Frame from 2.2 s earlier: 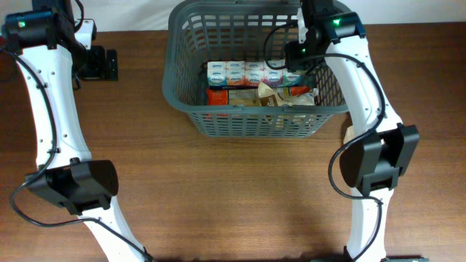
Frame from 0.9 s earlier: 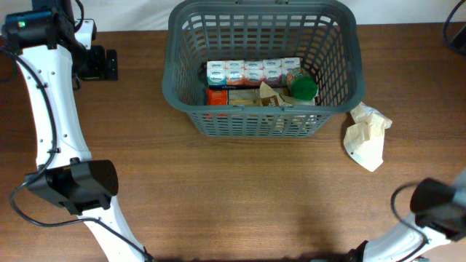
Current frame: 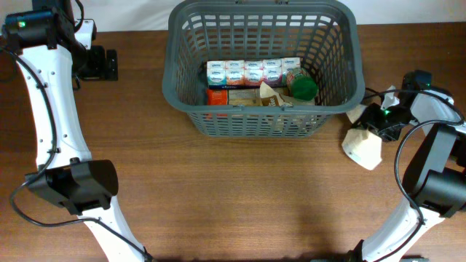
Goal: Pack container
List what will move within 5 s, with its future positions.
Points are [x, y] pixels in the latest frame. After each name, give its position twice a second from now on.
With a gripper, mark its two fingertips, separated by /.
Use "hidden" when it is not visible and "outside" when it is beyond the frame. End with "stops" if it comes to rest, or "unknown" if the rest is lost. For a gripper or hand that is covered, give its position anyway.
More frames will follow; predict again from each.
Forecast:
cream paper pouch: [362, 136] [381, 107] [303, 61] [230, 71] [224, 96] [226, 100] stops
right gripper: [358, 122]/[380, 138] [383, 100]/[399, 113] [306, 60]/[321, 78] [234, 72]/[243, 88] [240, 66]/[256, 82] [367, 88]/[397, 106] [364, 114]/[387, 141] [332, 128]/[347, 159] [351, 132]/[375, 151] [378, 151]/[426, 155] [343, 157]/[385, 161]

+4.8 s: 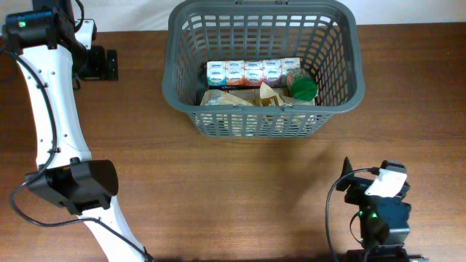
left gripper: [113, 52]/[113, 78] [113, 52]/[113, 78] [113, 52]/[113, 78] [120, 57]/[120, 84] [113, 68]/[138, 85] [101, 84]/[159, 90] [105, 111]/[160, 115] [110, 138]/[162, 140] [113, 160]/[163, 161] stops
right gripper: [347, 157]/[386, 161] [338, 157]/[383, 162] [327, 160]/[371, 159] stops

